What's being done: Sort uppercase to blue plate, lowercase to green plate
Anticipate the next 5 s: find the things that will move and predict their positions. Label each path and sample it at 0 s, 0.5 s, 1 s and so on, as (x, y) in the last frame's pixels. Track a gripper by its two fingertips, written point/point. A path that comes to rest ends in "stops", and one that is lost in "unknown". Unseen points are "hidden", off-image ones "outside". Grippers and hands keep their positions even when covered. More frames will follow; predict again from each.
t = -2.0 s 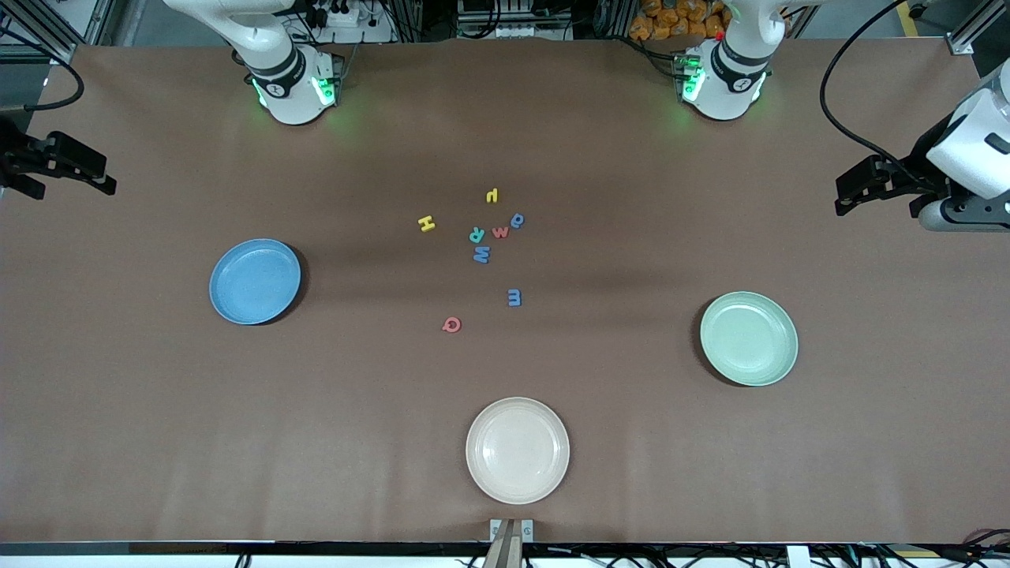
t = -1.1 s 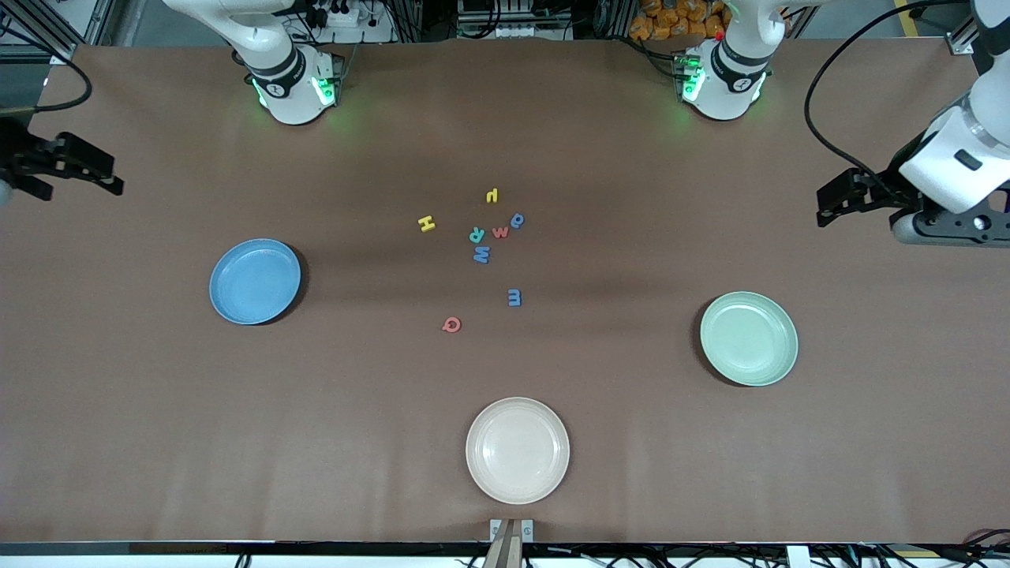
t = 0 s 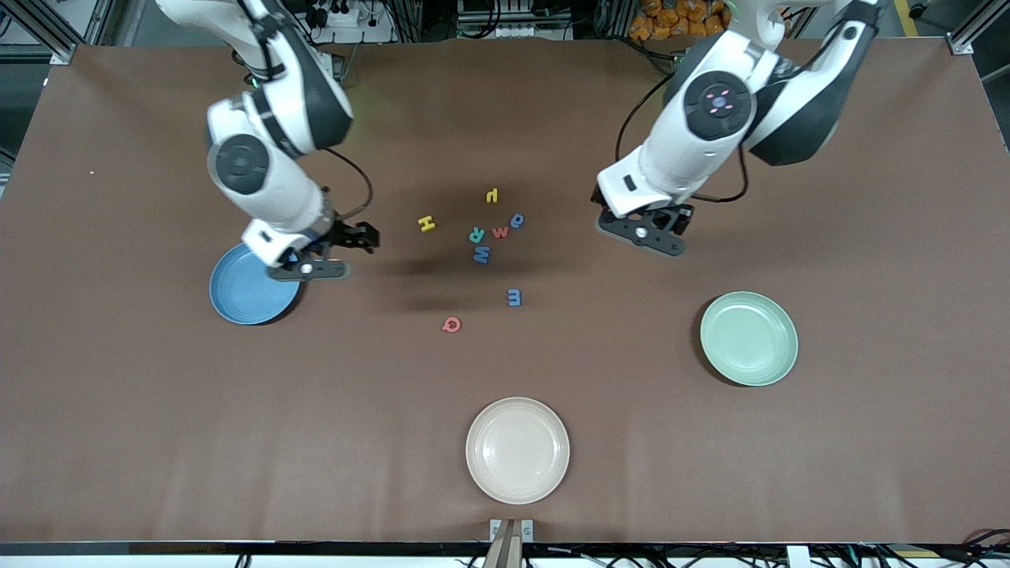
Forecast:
robot's left gripper: (605, 214)/(654, 231) (560, 203)/(601, 225) (530, 199)/(565, 219) (515, 203)/(541, 216) (513, 205)/(538, 215) (510, 209)/(532, 217) (509, 213)/(531, 221) (510, 215)/(532, 222) (512, 217)/(530, 223) (518, 227)/(528, 231) (546, 248)/(557, 251)
robot's right gripper: (321, 251)/(367, 249) (373, 248)/(414, 245) (395, 238)/(433, 234) (401, 228)/(439, 225) (410, 226)/(439, 223) (415, 226)/(436, 224) (419, 225)/(434, 224) (417, 224)/(431, 222) (393, 235)/(407, 233) (332, 254)/(346, 250) (277, 269)/(293, 264)

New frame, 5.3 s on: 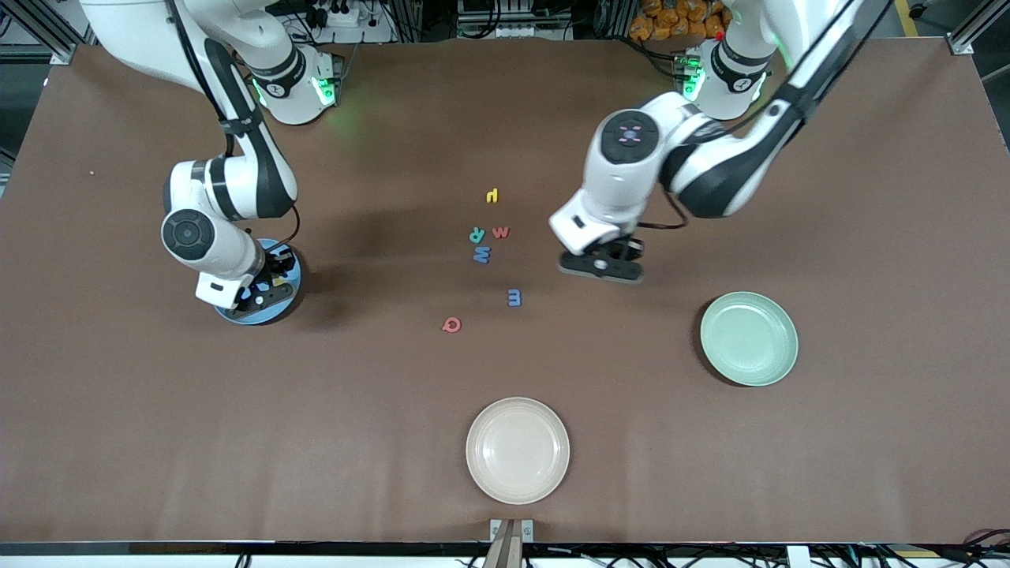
robot's left gripper: (589, 265)/(602, 268) (713, 312)/(727, 314) (750, 317)/(763, 319) (756, 334)/(799, 339) (778, 329)/(834, 333) (798, 295)/(860, 295) (823, 260)/(887, 259) (858, 249)/(920, 247) stops
robot's right gripper: (267, 280)/(282, 274) (261, 285)/(290, 273) (316, 276)/(347, 268) (379, 266)/(411, 262) (416, 300)/(448, 301) (425, 329)/(455, 331) (432, 329)/(460, 333) stops

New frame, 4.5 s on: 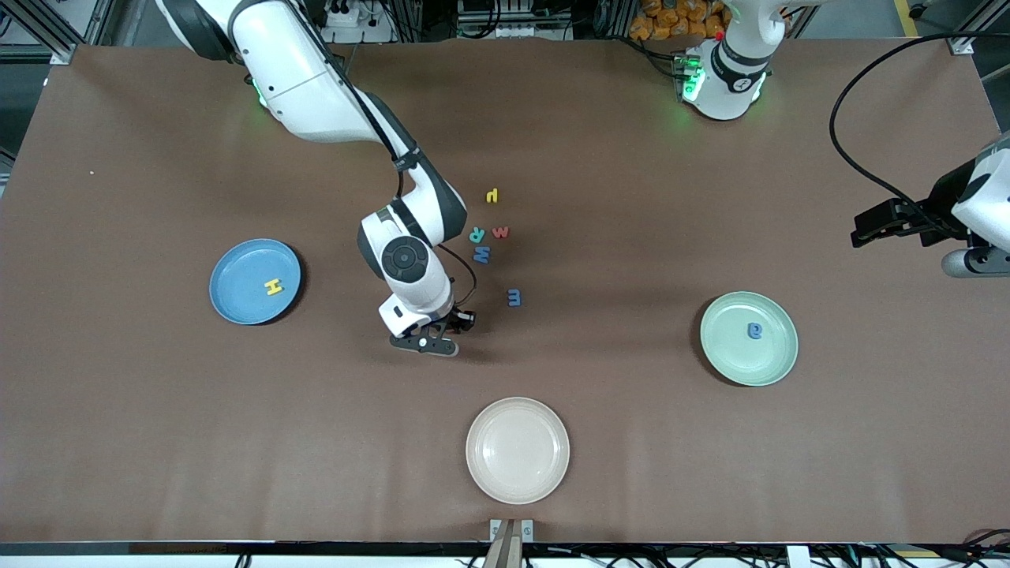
red letter Q: (451, 325) hidden hidden hidden hidden hidden hidden hidden hidden hidden (252, 290)
robot's left gripper: (856, 243)/(920, 241) (857, 242)/(921, 240) (859, 242)/(923, 240) (853, 240)/(917, 240) (703, 222)/(763, 226) (588, 234)/(640, 242) (544, 269)/(592, 274) (501, 295)/(541, 295) (499, 302)/(531, 300) (496, 302)/(523, 302) (504, 305)/(516, 305)
robot's right gripper: (441, 328)/(457, 330) (440, 327)/(456, 329) (407, 339)/(425, 338) (340, 340)/(358, 335) (263, 310)/(279, 303) (234, 286)/(253, 276) (238, 291)/(269, 276) (277, 287)/(315, 274) (297, 284)/(340, 273) (297, 287)/(340, 276) (305, 282)/(348, 273)

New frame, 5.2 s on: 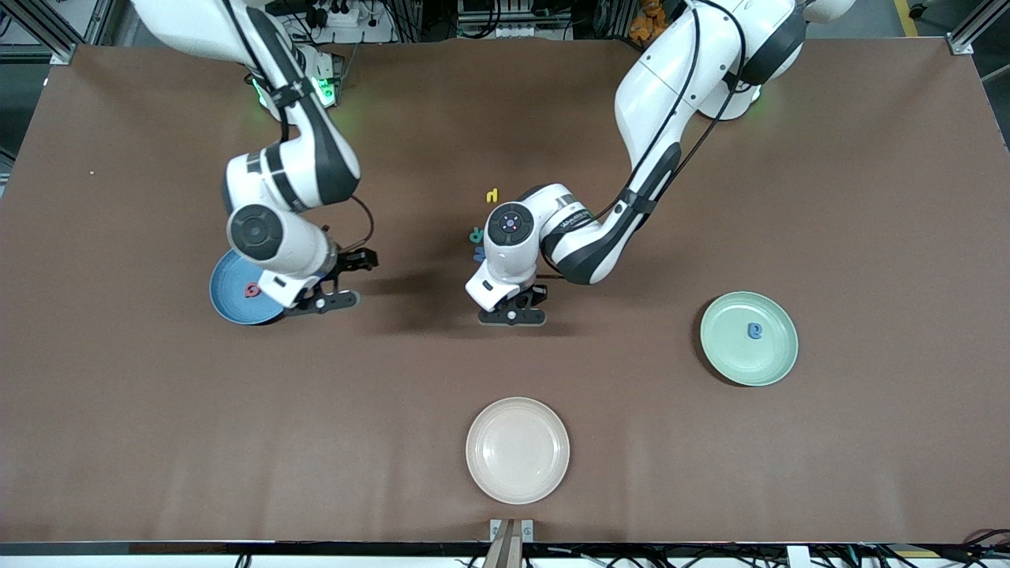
robot's left gripper: (507, 308)/(518, 308) (582, 345)/(595, 345) (714, 338)/(728, 339) (735, 324)/(748, 324) (738, 337)/(770, 340) (709, 336)/(758, 345) (674, 319)/(723, 328) (656, 312)/(705, 322) (659, 305)/(708, 314) (662, 297)/(710, 306) (661, 297)/(709, 306)
robot's right gripper: (324, 273)/(368, 266) (349, 270)/(392, 262) (409, 255)/(450, 248) (448, 232)/(486, 224) (449, 237)/(484, 229) (457, 236)/(486, 230) (453, 238)/(482, 235) (457, 242)/(485, 239) stops

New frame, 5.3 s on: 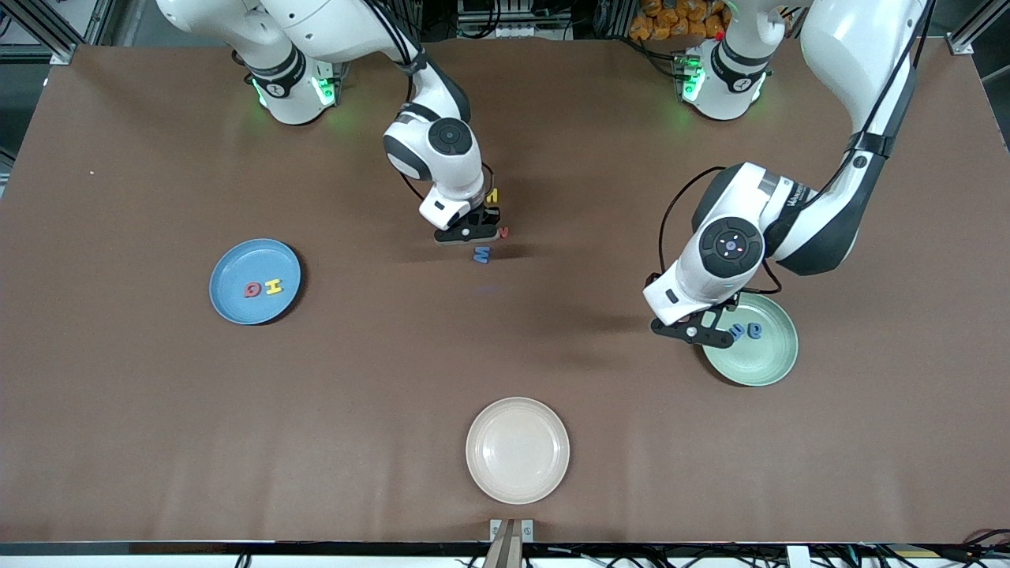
robot's left gripper: (660, 296)/(709, 306) (660, 296)/(709, 306) (655, 296)/(703, 304) (606, 283)/(653, 287) (525, 267)/(569, 273) (479, 252)/(520, 261) (469, 255)/(505, 265) (467, 255)/(502, 264) (467, 255)/(499, 262) stops
robot's right gripper: (465, 238)/(478, 237) (463, 241)/(475, 239) (435, 255)/(447, 253) (362, 281)/(374, 277) (288, 272)/(300, 266) (249, 263)/(263, 255) (257, 267)/(294, 249) (270, 281)/(308, 266) (295, 279)/(335, 266) stops

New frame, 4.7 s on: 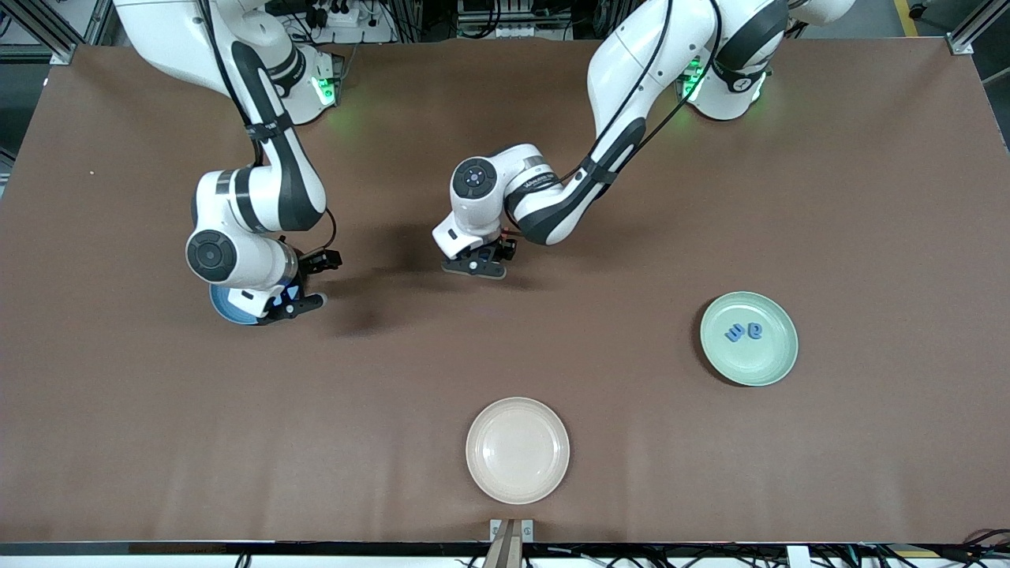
robot's left gripper: (468, 256)/(496, 260) (475, 257)/(489, 259) (499, 276)/(513, 277) (592, 337)/(609, 336) (703, 340)/(720, 342) (736, 335)/(755, 337) (741, 341)/(789, 347) (765, 300)/(822, 305) (779, 269)/(841, 273) (792, 256)/(853, 258) (798, 257)/(856, 257)
robot's right gripper: (294, 278)/(334, 265) (300, 277)/(340, 263) (327, 275)/(366, 261) (398, 251)/(438, 243) (462, 223)/(500, 219) (472, 224)/(511, 221) (484, 233)/(520, 231) (489, 232)/(522, 229) (489, 232)/(517, 229) stops

